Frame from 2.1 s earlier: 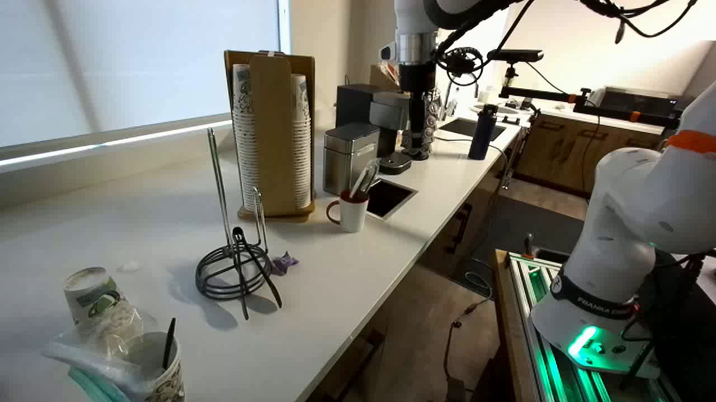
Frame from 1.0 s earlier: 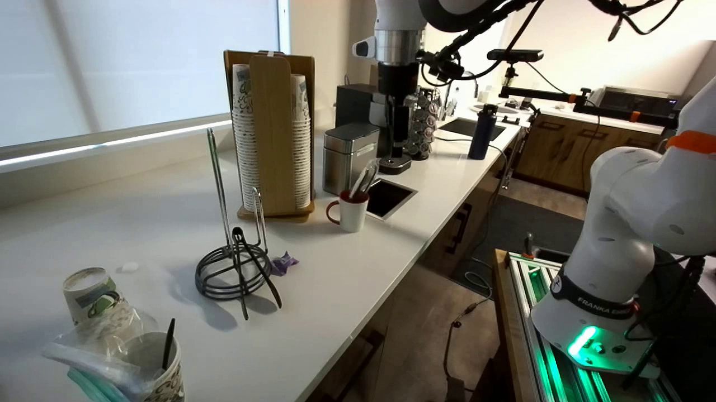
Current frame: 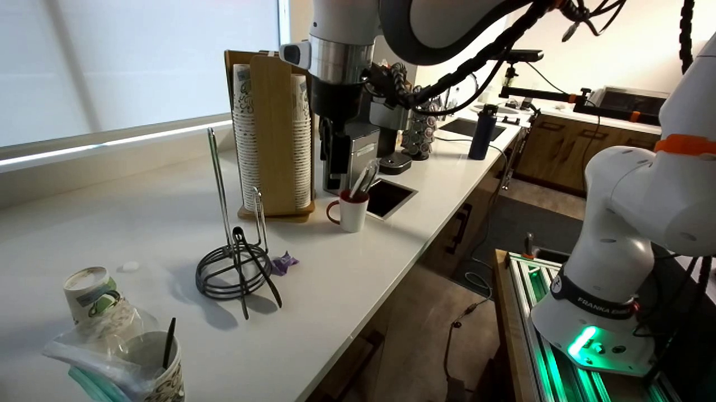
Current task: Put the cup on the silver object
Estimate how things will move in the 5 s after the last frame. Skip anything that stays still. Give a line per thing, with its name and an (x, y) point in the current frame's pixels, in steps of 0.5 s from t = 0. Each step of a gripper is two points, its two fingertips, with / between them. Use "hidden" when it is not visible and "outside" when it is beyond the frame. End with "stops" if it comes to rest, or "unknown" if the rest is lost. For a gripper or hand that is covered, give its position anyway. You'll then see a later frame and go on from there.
gripper: (325, 160)/(333, 186) (320, 162)/(325, 188) (233, 169)/(213, 200) (202, 177)/(174, 209) (190, 182)/(161, 214) (144, 218)/(109, 257) (134, 226)/(96, 267) (122, 245)/(83, 284) (109, 248)/(73, 286) (92, 258)/(51, 300) (83, 258)/(55, 300)

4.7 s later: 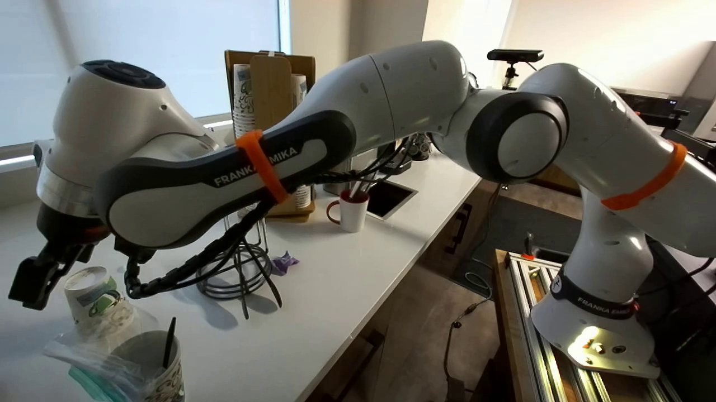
gripper: (79, 259)/(38, 303) (86, 259)/(58, 301) (78, 270)/(55, 304) (84, 266)/(60, 301) (88, 269)/(67, 301) (100, 274)/(78, 305) (100, 275)/(79, 304) (101, 263)/(72, 304) (77, 263)/(62, 305) (75, 275)/(69, 308) (60, 286)/(58, 295)

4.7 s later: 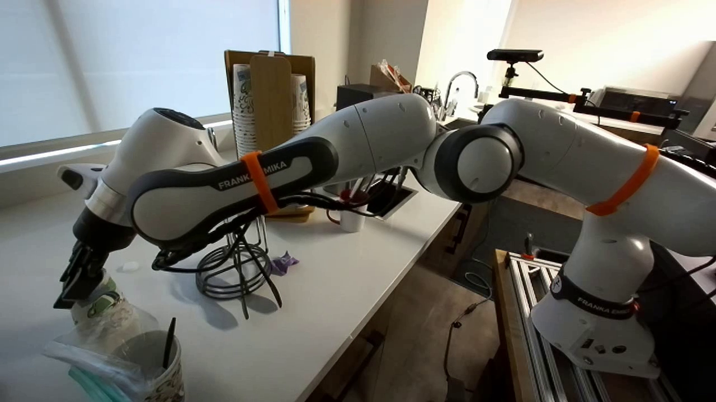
patterned paper cup: (102, 307) (101, 307) (99, 308) (98, 308) (99, 308) (96, 309) (87, 307) (56, 284) (46, 223) (66, 140) (85, 58)
gripper: (69, 280)/(65, 305) (61, 287)/(60, 289) (69, 274)/(64, 290) (72, 262)/(57, 298) (76, 268)/(61, 304) (69, 285)/(61, 304) (63, 294)/(62, 296) (38, 276)/(37, 277) outside outside outside

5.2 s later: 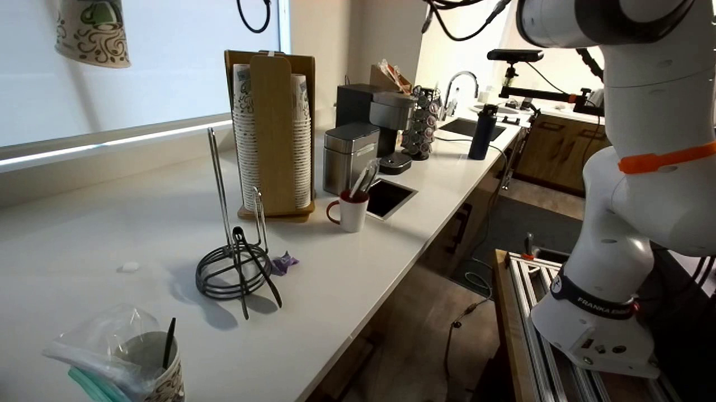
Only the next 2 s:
patterned paper cup: (93, 25) (166, 41) (214, 55) (223, 68) (231, 80)
gripper: outside outside (227, 30)/(226, 29) (254, 74)/(253, 74) (246, 47)/(245, 47)

